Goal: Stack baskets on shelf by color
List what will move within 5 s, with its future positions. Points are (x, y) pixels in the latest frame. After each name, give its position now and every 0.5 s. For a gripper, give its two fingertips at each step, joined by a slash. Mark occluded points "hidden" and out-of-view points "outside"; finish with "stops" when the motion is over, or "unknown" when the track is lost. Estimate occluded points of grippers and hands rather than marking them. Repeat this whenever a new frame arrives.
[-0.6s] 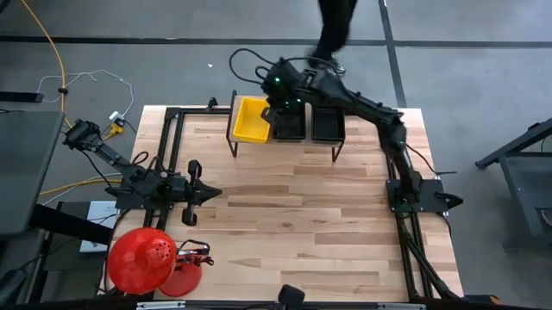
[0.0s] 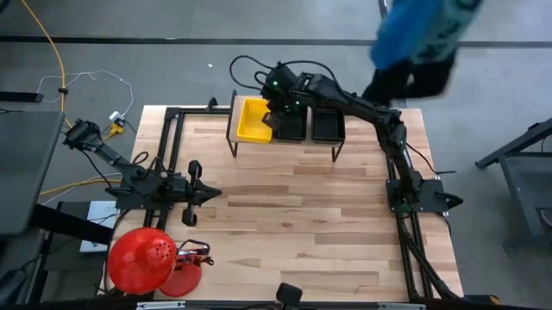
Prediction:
robot's right gripper: (269, 107)/(269, 107) (280, 102)/(280, 102) (278, 108)/(278, 108) (277, 109)/(277, 109) (274, 108)/(274, 108) (305, 122)/(305, 122) (339, 154)/(339, 154) (334, 176)/(334, 176) (346, 173)/(346, 173) (354, 168)/(354, 168) (347, 175)/(347, 175)

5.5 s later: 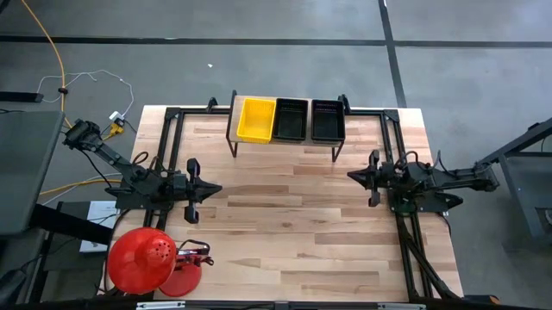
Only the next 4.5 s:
robot's left gripper: (222, 188)/(222, 188) (222, 188)/(222, 188) (230, 169)/(230, 169) (218, 172)/(218, 172) (216, 177)/(216, 177) (217, 185)/(217, 185) stops

